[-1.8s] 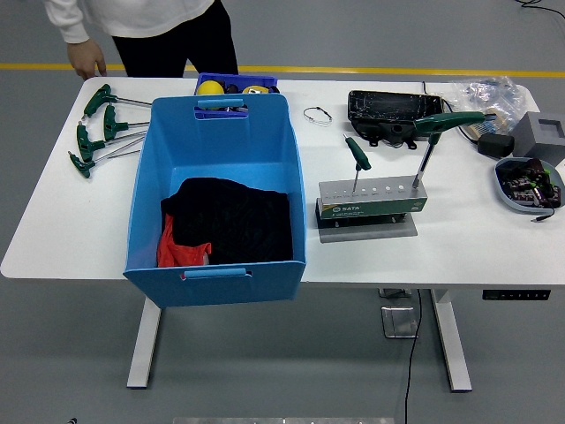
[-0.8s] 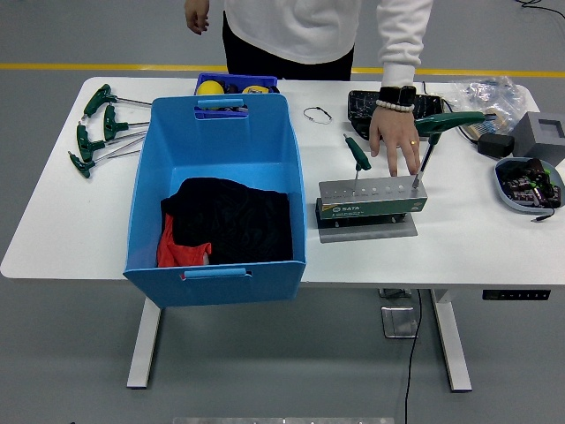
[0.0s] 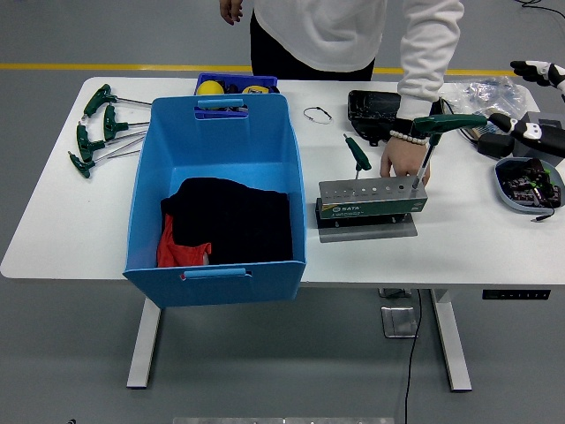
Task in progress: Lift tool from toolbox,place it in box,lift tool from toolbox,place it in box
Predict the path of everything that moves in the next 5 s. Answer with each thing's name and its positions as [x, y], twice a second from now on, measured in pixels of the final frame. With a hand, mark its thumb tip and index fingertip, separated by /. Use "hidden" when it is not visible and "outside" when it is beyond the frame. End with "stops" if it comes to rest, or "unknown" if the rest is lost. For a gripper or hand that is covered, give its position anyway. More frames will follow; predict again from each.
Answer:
large green T-handle hex key: [440, 143] [440, 143] [440, 143] [440, 143] [440, 143] [440, 143] [440, 143] [439, 140] [441, 133] [445, 114] [452, 88]
right robot hand: [490, 117]/[512, 64] [415, 123]/[443, 48] [409, 134]/[413, 84] [421, 146]/[436, 102] [420, 152]/[438, 109] [417, 153]/[435, 109] [414, 153]/[433, 109] [411, 145]/[432, 107] [413, 133]/[440, 97] [419, 111]/[452, 58] [424, 88]/[454, 8]
human hand on the right: [385, 177]/[402, 186] [386, 177]/[402, 187] [387, 177]/[402, 187] [387, 177]/[402, 187] [386, 177]/[402, 187] [386, 177]/[402, 187] [385, 177]/[402, 187] [385, 176]/[401, 187] [378, 173]/[398, 183] [363, 167]/[383, 179] [350, 166]/[363, 180]

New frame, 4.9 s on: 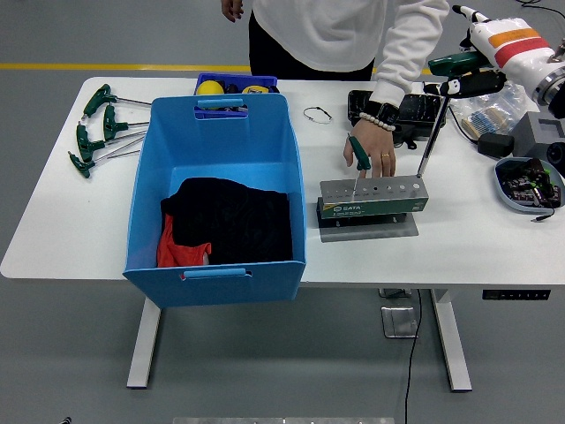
large green T-handle hex key: [451, 89] [453, 86] [452, 85] [454, 86] [457, 84] [459, 77] [462, 54] [445, 16] [378, 30] [302, 81] [248, 157]
right robot hand: [424, 88]/[454, 9] [425, 85]/[456, 4] [425, 84]/[455, 5] [428, 85]/[458, 8] [431, 83]/[462, 6] [433, 76]/[464, 3] [435, 51]/[469, 0] [420, 1]/[453, 0] [350, 15]/[371, 0] [272, 81]/[271, 18] [221, 169]/[210, 76]
human hand on the left: [239, 16]/[234, 22] [242, 17]/[236, 23] [245, 19]/[239, 25] [245, 20]/[239, 27] [244, 22]/[239, 28] [243, 25]/[237, 31] [243, 25]/[238, 32] [244, 26]/[239, 33] [245, 25]/[241, 32] [248, 24]/[245, 31] outside

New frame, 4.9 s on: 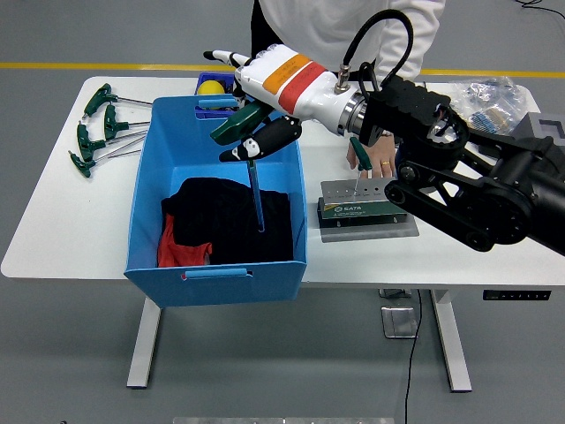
large green T-handle hex key: [249, 148] [245, 196] [186, 242] [182, 250] stops
right robot hand: [220, 157]/[205, 55] [226, 217]/[233, 159] [222, 224]/[221, 178] [224, 204]/[221, 159] [245, 174]/[240, 123] [317, 124]/[322, 77] [321, 140]/[325, 96] [316, 172]/[318, 132] [333, 195]/[340, 163] [337, 194]/[347, 167] [336, 207]/[345, 178]
human hand on the right: [352, 168]/[364, 180] [352, 168]/[364, 180] [352, 168]/[364, 180] [351, 169]/[362, 180] [338, 176]/[351, 184] stops

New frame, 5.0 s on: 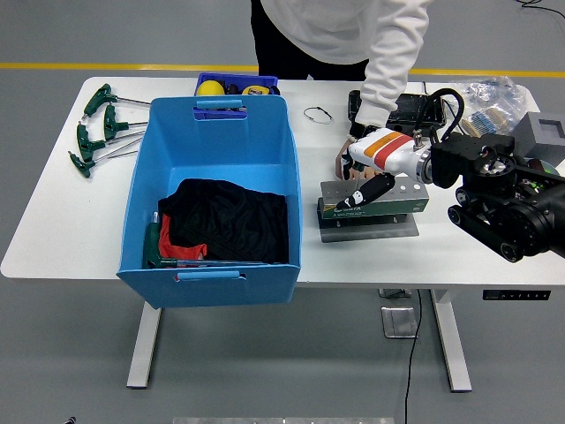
small green T-handle hex key: [364, 163] hidden hidden [362, 165] [363, 165] [364, 165] [368, 167] [373, 168] [376, 158] [380, 133] [374, 97]
metal SATA tool rack: [373, 208] [373, 208] [373, 208] [373, 208] [373, 208] [373, 209] [375, 210] [381, 211] [384, 207] [383, 203] [376, 201]
right robot hand: [336, 207]/[345, 178] [324, 224]/[325, 193] [323, 219]/[324, 185] [338, 211]/[345, 179] [349, 213]/[358, 183] [354, 214]/[364, 184] [356, 214]/[372, 184] [359, 209]/[379, 180] [360, 190]/[383, 161] [361, 161]/[386, 130] [345, 125]/[380, 93]
left robot hand: [74, 418]/[47, 422] [76, 413]/[49, 422] [77, 411]/[49, 422] [77, 405]/[49, 422] [78, 401]/[48, 422] [77, 402]/[48, 422] [77, 402]/[48, 422] [77, 401]/[48, 422] [75, 404]/[47, 422] [73, 406]/[45, 422] [71, 407]/[43, 422]
human hand on the right: [339, 178]/[350, 187] [339, 178]/[350, 187] [337, 178]/[349, 187] [338, 178]/[348, 187] [339, 178]/[349, 187] [339, 178]/[349, 187] [342, 179]/[352, 188] [352, 178]/[361, 188] [353, 174]/[363, 183] [352, 170]/[363, 178] [346, 169]/[356, 177]

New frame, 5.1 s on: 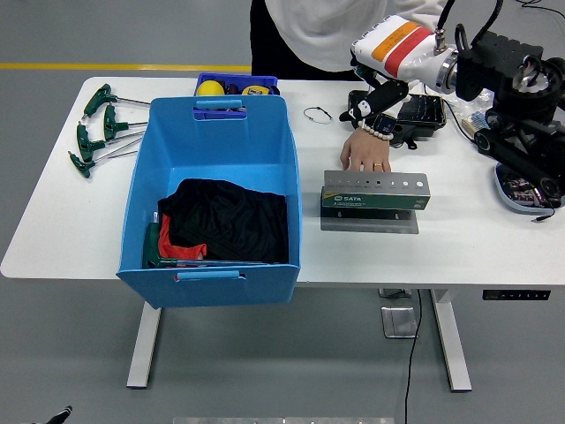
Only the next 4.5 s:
small green T-handle hex key: [372, 89] [277, 99] [215, 159] [221, 215] [242, 246] [259, 251] stops
right robot hand: [340, 117]/[378, 86] [254, 141]/[290, 100] [206, 203]/[231, 160] [210, 223]/[193, 172] [237, 219]/[199, 161] [290, 180]/[274, 131] [348, 123]/[371, 98] [374, 105]/[417, 92] [385, 103]/[431, 90] [389, 102]/[436, 92]
human hand on the right: [344, 169]/[354, 177] [316, 102]/[328, 114] [250, 38]/[256, 44] outside outside outside outside outside outside outside

